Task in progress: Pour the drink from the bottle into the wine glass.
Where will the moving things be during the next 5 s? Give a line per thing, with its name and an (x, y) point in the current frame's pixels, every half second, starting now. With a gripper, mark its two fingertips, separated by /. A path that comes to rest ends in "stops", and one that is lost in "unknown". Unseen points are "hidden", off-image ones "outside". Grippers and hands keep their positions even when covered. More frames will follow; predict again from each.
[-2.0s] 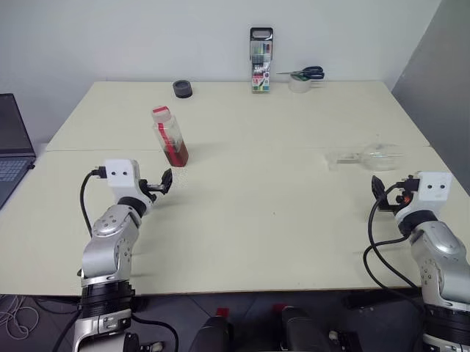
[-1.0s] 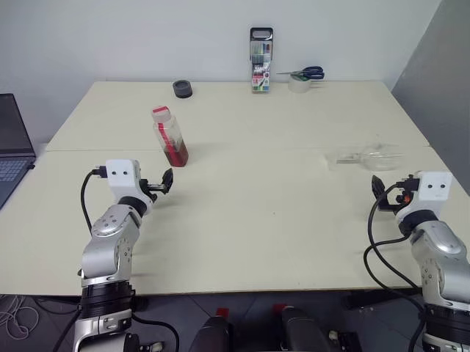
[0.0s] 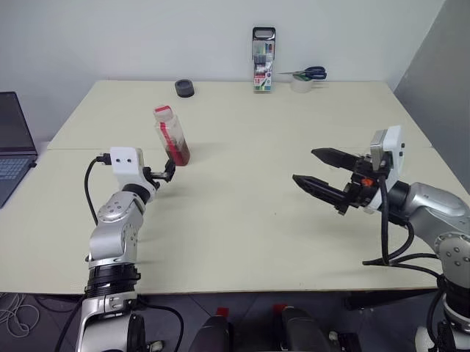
clear bottle with amber drink: (171, 138) (171, 138) (171, 138) (171, 138) (171, 138) (172, 138) (173, 136) (187, 138) (222, 147) (257, 156) (272, 159)
white bottle cap with red stripe: (162, 113) (162, 113) (162, 113) (162, 113) (162, 113) (163, 113) (164, 111) (180, 113) (219, 119) (258, 125) (274, 128)
left gripper: (173, 158)/(136, 158) (178, 142)/(142, 142) (186, 130)/(150, 129) (188, 124)/(151, 124) (186, 122)/(151, 121) (182, 123)/(151, 123) (179, 123)/(156, 123) (194, 126)/(173, 124) (232, 138)/(216, 129) (270, 149)/(259, 135) (285, 154)/(277, 137)
right gripper: (292, 176)/(311, 151) (290, 173)/(310, 150) (291, 169)/(312, 147) (291, 171)/(313, 149) (292, 172)/(314, 150) (292, 170)/(315, 149) (293, 168)/(316, 147) (288, 162)/(312, 142) (279, 154)/(304, 134) (269, 146)/(296, 127) (262, 135)/(290, 119)

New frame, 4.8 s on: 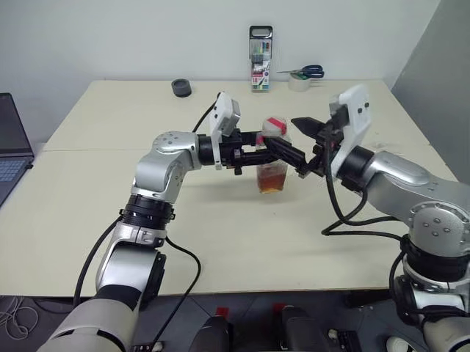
clear bottle with amber drink: (272, 159) (271, 160) (271, 161) (272, 161) (273, 161) (273, 161) (278, 161) (282, 161) stops
white bottle cap with red stripe: (275, 128) (274, 129) (273, 131) (275, 132) (275, 131) (276, 131) (280, 130) (284, 129) stops
left gripper: (286, 154)/(278, 137) (283, 154)/(277, 138) (283, 156)/(276, 139) (284, 156)/(277, 139) (286, 155)/(278, 139) (286, 155)/(278, 139) (290, 157)/(283, 138) (295, 159)/(288, 138) (291, 155)/(285, 135) stops
right gripper: (263, 138)/(291, 120) (261, 131)/(288, 117) (263, 133)/(285, 121) (259, 139)/(284, 122) (257, 135)/(285, 118) (264, 131)/(281, 120) (274, 146)/(290, 126) (285, 160)/(299, 131) (274, 142)/(299, 116) (263, 130)/(294, 107) (269, 128)/(293, 107)

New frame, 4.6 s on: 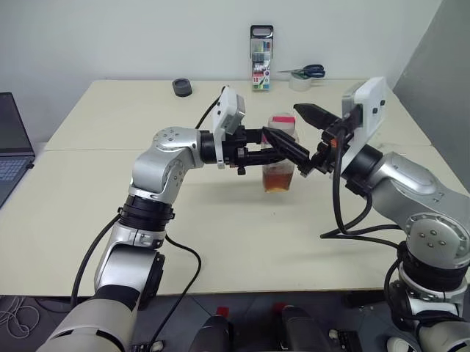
left gripper: (291, 154)/(285, 135) (295, 155)/(288, 136) (298, 157)/(291, 137) (300, 157)/(293, 136) (298, 154)/(291, 134) stops
right gripper: (262, 128)/(293, 106) (271, 128)/(292, 108) (280, 129)/(292, 110) (285, 143)/(297, 117) (279, 140)/(306, 113) (272, 133)/(302, 109) (276, 124)/(296, 108) (280, 123)/(297, 110) (269, 129)/(300, 105) (272, 127)/(295, 109) (275, 126)/(292, 110)

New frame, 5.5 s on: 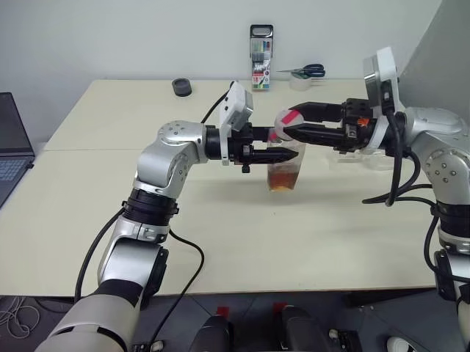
right gripper: (283, 130)/(289, 109) (292, 159)/(307, 127) (278, 127)/(308, 103) (288, 126)/(320, 103) (299, 124)/(332, 104) (313, 120)/(347, 103) (306, 141)/(334, 122) (283, 136)/(311, 114) (277, 128)/(305, 105) (280, 126)/(304, 105) (283, 126)/(303, 106)

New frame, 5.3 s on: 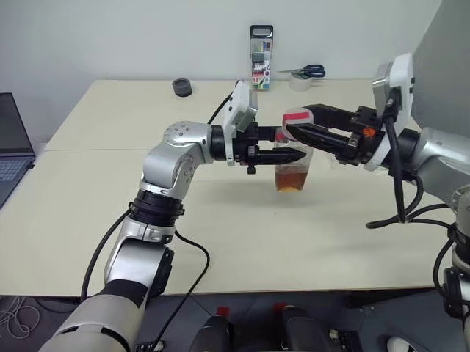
clear bottle with amber drink: (294, 153) (291, 153) (290, 153) (291, 155) (291, 154) (292, 154) (265, 138) (239, 122) (187, 132) (176, 141) (174, 147)
white bottle cap with red stripe: (297, 122) (306, 111) (335, 122) (361, 170) (358, 193) (358, 212) stops
left gripper: (307, 154)/(298, 133) (305, 152)/(297, 132) (302, 153)/(295, 134) (303, 155)/(295, 135) (304, 154)/(296, 134) (305, 154)/(297, 134) (278, 133)/(263, 120) (251, 113)/(228, 105) (194, 120)/(171, 119) (183, 129)/(159, 128) (181, 136)/(156, 135)
right gripper: (286, 126)/(302, 107) (293, 116)/(311, 97) (323, 125)/(344, 113) (349, 168)/(372, 166) (343, 188)/(373, 186) (340, 203)/(377, 202) (316, 178)/(346, 166) (292, 153)/(314, 129) (277, 148)/(300, 120) (267, 141)/(292, 113) (266, 139)/(291, 112)

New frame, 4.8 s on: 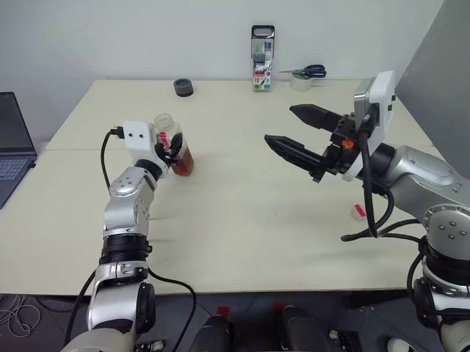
clear bottle with amber drink: (174, 145) (175, 147) (175, 147) (177, 147) (180, 147) (173, 148) (173, 148) (171, 148) (169, 149) stops
clear wine glass: (367, 157) (367, 157) (367, 157) (367, 157) (367, 157) (367, 157) (367, 157) (364, 155) (361, 153) (356, 143) (351, 133)
left gripper: (181, 133)/(157, 133) (182, 138)/(153, 138) (184, 143)/(149, 142) (197, 160)/(163, 153) (218, 181)/(190, 166) (244, 182)/(227, 157) (247, 180)/(230, 157) (250, 182)/(232, 158) (252, 187)/(236, 162) (250, 190)/(234, 165) (249, 192)/(232, 167)
right gripper: (264, 136)/(289, 108) (267, 140)/(292, 112) (270, 141)/(295, 113) (281, 148)/(307, 125) (300, 162)/(327, 146) (341, 162)/(367, 165) (352, 148)/(367, 156) (345, 144)/(357, 157) (350, 139)/(356, 155) (343, 140)/(350, 151) (336, 140)/(343, 147)

